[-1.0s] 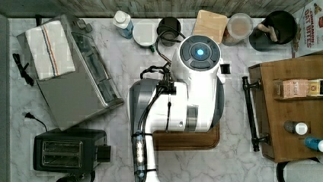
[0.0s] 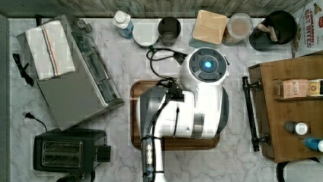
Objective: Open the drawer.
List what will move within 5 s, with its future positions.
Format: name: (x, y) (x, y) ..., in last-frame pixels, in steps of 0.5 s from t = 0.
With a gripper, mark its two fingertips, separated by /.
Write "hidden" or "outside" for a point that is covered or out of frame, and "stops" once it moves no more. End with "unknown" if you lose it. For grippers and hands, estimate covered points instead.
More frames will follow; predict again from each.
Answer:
gripper: (200, 94)/(175, 87) (223, 96)/(198, 96) (248, 103)/(224, 103) (253, 110)/(229, 112) (258, 106)/(235, 110) (263, 107)/(240, 110) (267, 106)/(244, 108) (267, 105)/(244, 107) (263, 106)/(241, 106) (254, 107)/(233, 107) (251, 107)/(231, 111)

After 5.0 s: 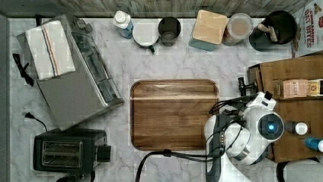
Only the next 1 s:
wooden drawer with black handle: (278, 111) (269, 112) (255, 114)
gripper: (251, 107)/(231, 111) (243, 108)/(223, 112) (229, 109)/(209, 107)

